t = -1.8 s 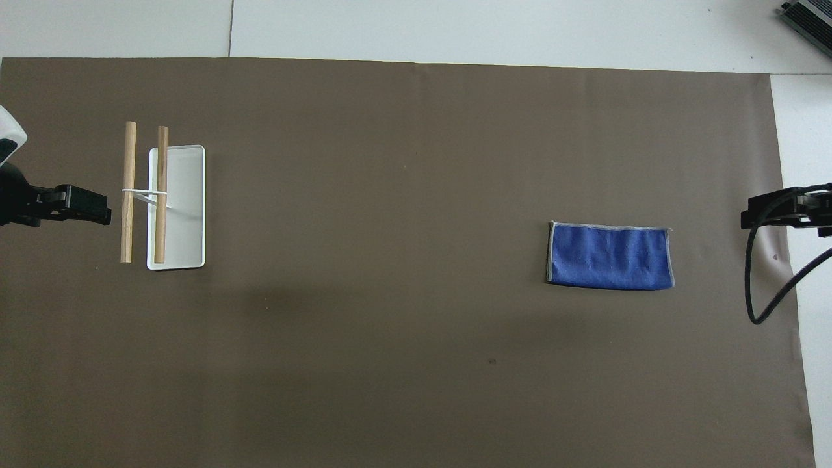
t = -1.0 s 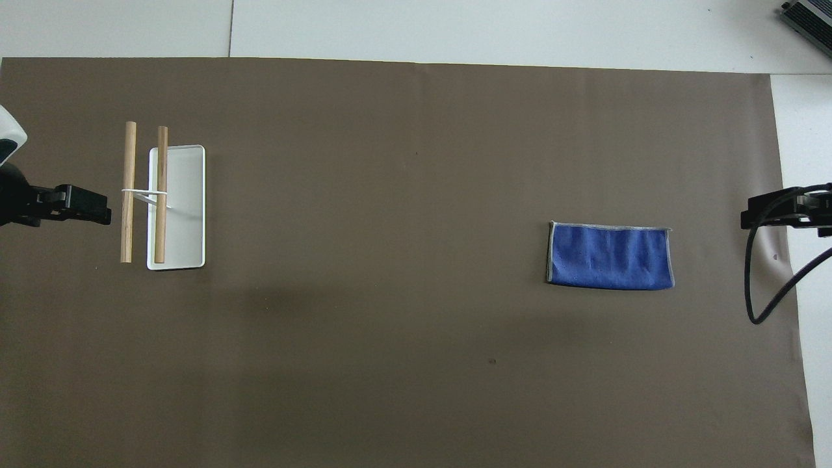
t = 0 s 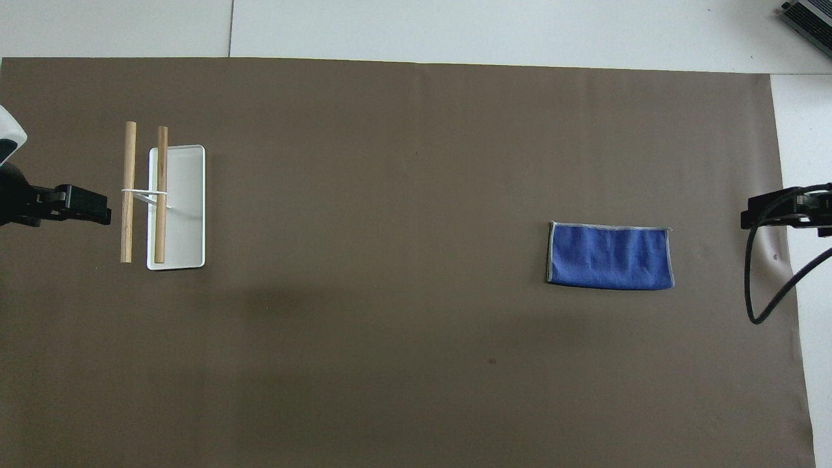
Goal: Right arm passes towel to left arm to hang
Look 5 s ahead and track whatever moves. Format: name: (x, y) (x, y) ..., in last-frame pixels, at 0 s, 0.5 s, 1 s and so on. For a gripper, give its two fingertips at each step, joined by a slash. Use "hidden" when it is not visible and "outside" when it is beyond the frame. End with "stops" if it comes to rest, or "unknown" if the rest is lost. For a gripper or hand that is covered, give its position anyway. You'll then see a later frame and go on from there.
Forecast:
robot's right gripper: (820, 228)/(747, 221) (820, 228)/(747, 221) (820, 228)/(747, 221) (820, 228)/(747, 221) (818, 229)/(745, 222) (802, 224)/(732, 216) (718, 232)/(661, 228) (676, 250)/(626, 249) (656, 251)/(611, 251) (651, 256)/(606, 256) (647, 259)/(604, 259)

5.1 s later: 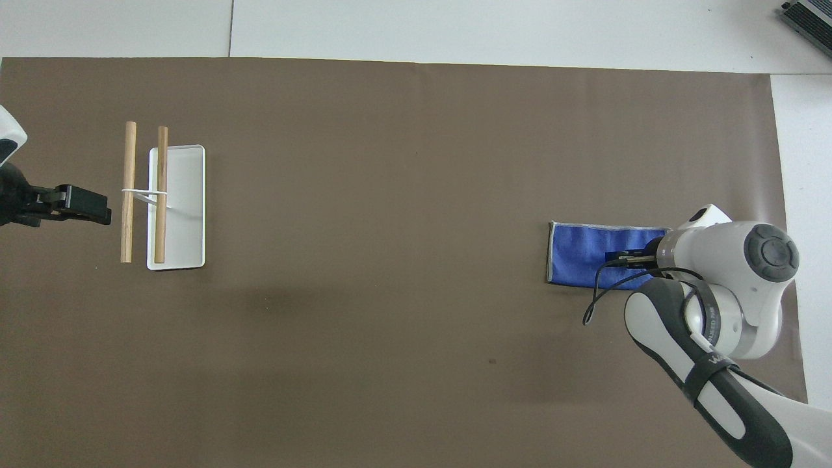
blue towel: (610, 256) (614, 254) (617, 235) (607, 224) (561, 226) (499, 223) (446, 215) (398, 203) (382, 172) (357, 173) (341, 175)
robot's left gripper: (104, 216)/(37, 218) (104, 216)/(37, 218) (104, 216)/(37, 218) (104, 216)/(37, 218) (103, 216)/(37, 218) (103, 216)/(36, 218) (105, 216)/(38, 217) (113, 211)/(45, 221) (194, 162)/(157, 215) (262, 149)/(255, 215) (289, 157)/(292, 224)
robot's right gripper: (644, 259)/(608, 260) (630, 255)/(628, 255) (634, 231)/(632, 231) (627, 218)/(625, 218) (581, 217)/(579, 216) (520, 209)/(519, 208) (473, 196)/(472, 194) (424, 185)/(423, 183) (420, 152)/(420, 150) (396, 157)/(396, 155) (377, 160)/(377, 157)

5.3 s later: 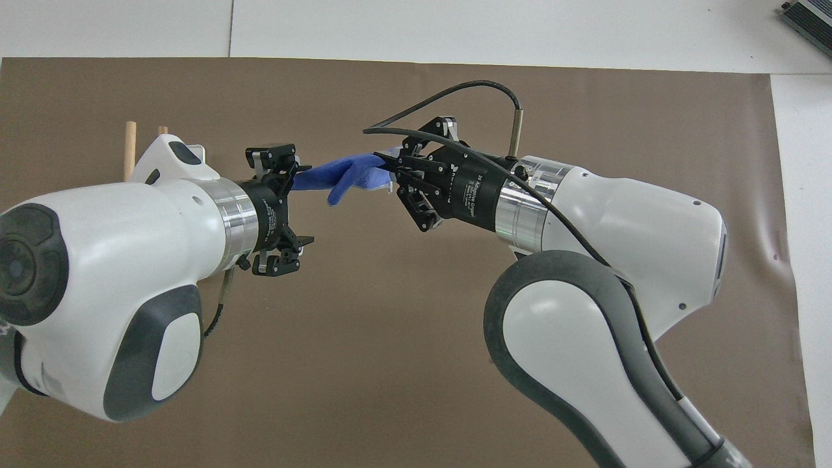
blue towel: (341, 174) (342, 178) (344, 179) (296, 181) (238, 182) (221, 201) (160, 202) (127, 188) (126, 185) (136, 186) (141, 188)
robot's left gripper: (303, 169)/(306, 234) (303, 176)/(305, 233) (303, 196)/(304, 198) (296, 184)/(296, 185) (232, 159)/(232, 160) (159, 170)/(159, 171) (101, 173)/(100, 174) (40, 160)/(40, 161) (44, 154)/(44, 155) (61, 145)/(61, 146) (69, 148)/(68, 149)
robot's right gripper: (377, 160)/(377, 157) (377, 160)/(377, 157) (377, 159)/(377, 157) (381, 162)/(382, 148) (458, 157)/(452, 98) (579, 157)/(535, 132) (660, 174)/(599, 161) (737, 209)/(666, 191) (821, 229)/(747, 214) (810, 228)/(737, 215) (807, 233)/(734, 220)

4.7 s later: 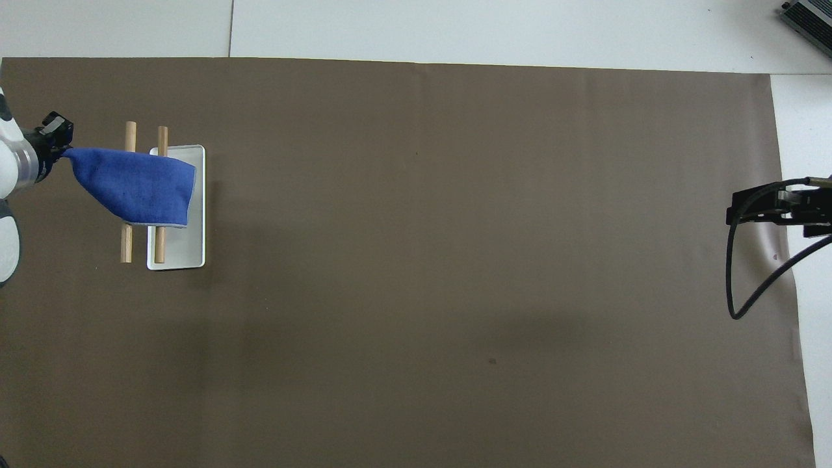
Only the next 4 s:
blue towel: (138, 186) (143, 189) (153, 192) stops
robot's left gripper: (62, 146)/(61, 146) (79, 150)/(78, 151) (82, 127)/(67, 148) (71, 119)/(46, 150) (106, 128)/(69, 153) (117, 167)/(70, 185) (106, 191)/(48, 203) (112, 172)/(36, 179) (102, 154)/(28, 160)

